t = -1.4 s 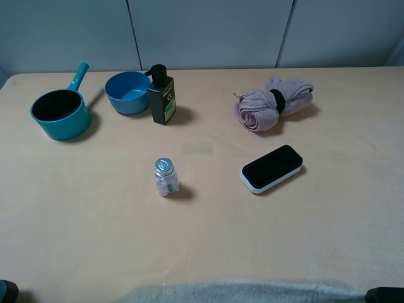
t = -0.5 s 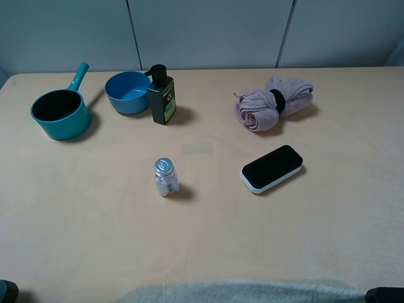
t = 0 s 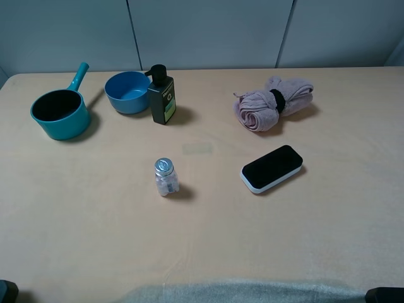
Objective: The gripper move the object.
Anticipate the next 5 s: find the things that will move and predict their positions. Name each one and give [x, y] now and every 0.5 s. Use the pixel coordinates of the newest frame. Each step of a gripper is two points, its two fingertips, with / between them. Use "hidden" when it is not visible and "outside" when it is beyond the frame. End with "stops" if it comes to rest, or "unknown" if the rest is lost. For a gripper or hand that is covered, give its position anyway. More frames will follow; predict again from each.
black robot gripper: outside outside outside outside outside [115, 137]/[134, 159] [135, 166]/[154, 188] [141, 173]/[163, 194] [147, 178]/[169, 199] [150, 180]/[172, 200] [148, 183]/[171, 203]

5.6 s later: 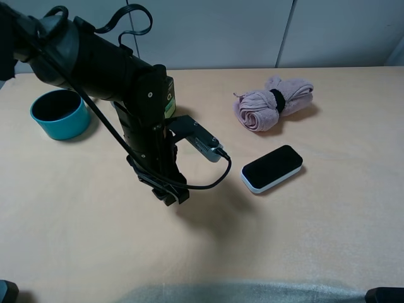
glass shaker with silver lid: hidden hidden [172, 172] [175, 168] hidden [169, 73] [134, 70] [101, 68] [84, 93] [82, 98] [88, 109]
black robot gripper: [145, 184]/[168, 205] [152, 192]/[162, 200] [156, 188]/[166, 196] [166, 174]/[177, 183] [171, 138]/[183, 146] [152, 95]/[168, 102] [114, 84]/[133, 90] [82, 83]/[102, 87] [66, 110]/[85, 112] [67, 116]/[85, 117] [76, 126]/[92, 128]

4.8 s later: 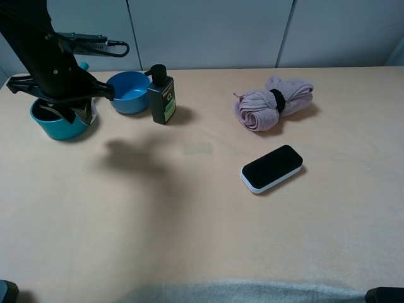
glass shaker with silver lid: [85, 107] [92, 112] [96, 112] [98, 119] [99, 123] stops
black robot gripper: [72, 124]/[88, 126] [81, 129]/[97, 131] [85, 131]/[101, 132] [89, 137]/[104, 138] [91, 141]/[106, 143] [91, 142]/[106, 143] [84, 142]/[113, 144] [80, 143]/[114, 145] [75, 139]/[111, 142] [71, 133]/[108, 135] outside

